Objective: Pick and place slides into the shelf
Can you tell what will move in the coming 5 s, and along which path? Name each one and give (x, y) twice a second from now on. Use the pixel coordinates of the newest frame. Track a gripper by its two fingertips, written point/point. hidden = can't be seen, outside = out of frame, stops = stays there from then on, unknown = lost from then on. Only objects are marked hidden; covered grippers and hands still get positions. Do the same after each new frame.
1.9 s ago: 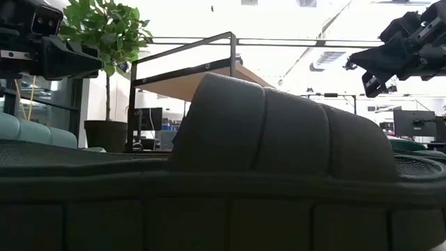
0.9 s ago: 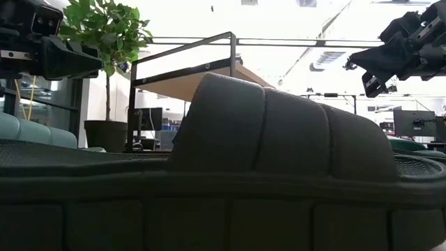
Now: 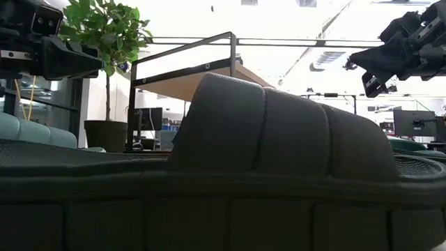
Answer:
robot's right gripper: (352, 59)/(352, 59) (352, 59)/(352, 59) (349, 61)/(349, 61) (341, 63)/(341, 63) (338, 63)/(338, 63) (347, 16)/(347, 16) (335, 17)/(335, 17) (342, 54)/(342, 54) (359, 80)/(359, 83) (366, 102)/(365, 111) (360, 115)/(359, 123)

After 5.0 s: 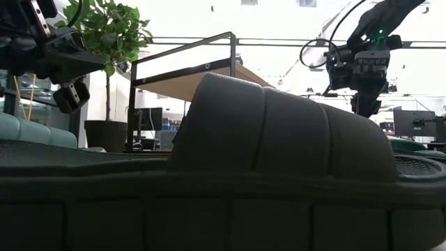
green slide sandal: (399, 149) (399, 149) (399, 149) (400, 147) (403, 146) (405, 138) (403, 113) (392, 88) (363, 58) (341, 28) (330, 13)
robot's right gripper: (360, 115)/(359, 123) (368, 129)/(366, 137) (371, 131)/(368, 138) (380, 133)/(376, 139) (380, 135)/(380, 136) (381, 125)/(381, 125) (386, 89)/(386, 89) (379, 67)/(379, 67) (362, 38)/(362, 38) outside outside

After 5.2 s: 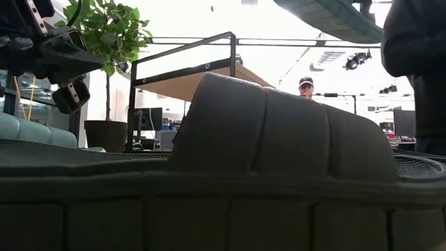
green slide sandal: (328, 11) (316, 11) (294, 13) (271, 15) (247, 16) (234, 24) (224, 33) (220, 37) (216, 44) (213, 48) (211, 51)
robot's left gripper: (106, 48)/(106, 48) (106, 49)/(106, 49) (101, 43)/(101, 43) (100, 43)/(100, 43) (95, 37)/(95, 37) (80, 24)/(80, 24) (79, 23)/(78, 23) (76, 21)/(76, 21) stops
robot's right gripper: outside outside outside (262, 2)/(262, 2) (233, 4)/(233, 4) (221, 16)/(221, 16) (213, 20)/(213, 20) (206, 26)/(206, 26) (205, 28)/(205, 28) (199, 36)/(199, 36) (199, 38)/(199, 38)

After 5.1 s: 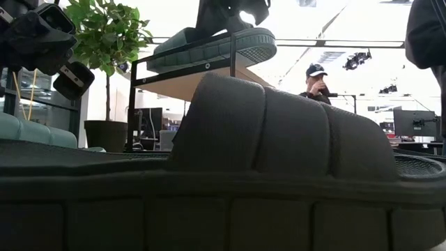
robot's left gripper: (75, 21)/(75, 21) (74, 20)/(74, 20) (73, 19)/(73, 19) (72, 19)/(72, 18) (72, 18)/(72, 18) (67, 15)/(67, 15) outside outside outside outside outside
robot's right gripper: (200, 40)/(200, 40) (195, 44)/(195, 44) (192, 41)/(194, 46) (193, 42)/(195, 48) (203, 36)/(206, 41) outside outside outside outside outside outside

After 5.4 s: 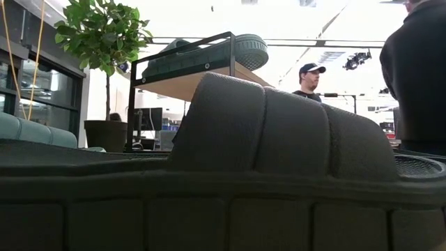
green slide sandal: (28, 141) (28, 141) (28, 141) (28, 141) (28, 141) (28, 140) (28, 138) (24, 123) (37, 71) (63, 0) hidden
robot's left gripper: outside outside outside outside outside (20, 80)/outside (28, 86)/(14, 92) (10, 74)/(8, 74) outside outside outside

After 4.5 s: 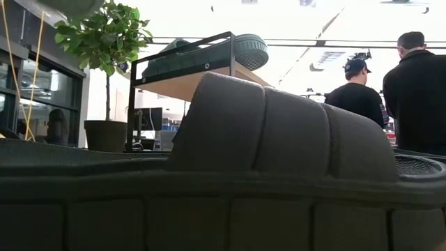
green slide sandal: (63, 0) hidden hidden hidden (212, 1) (218, 3) stops
robot's right gripper: outside outside outside outside outside outside outside/(242, 1) outside/(238, 6) stops

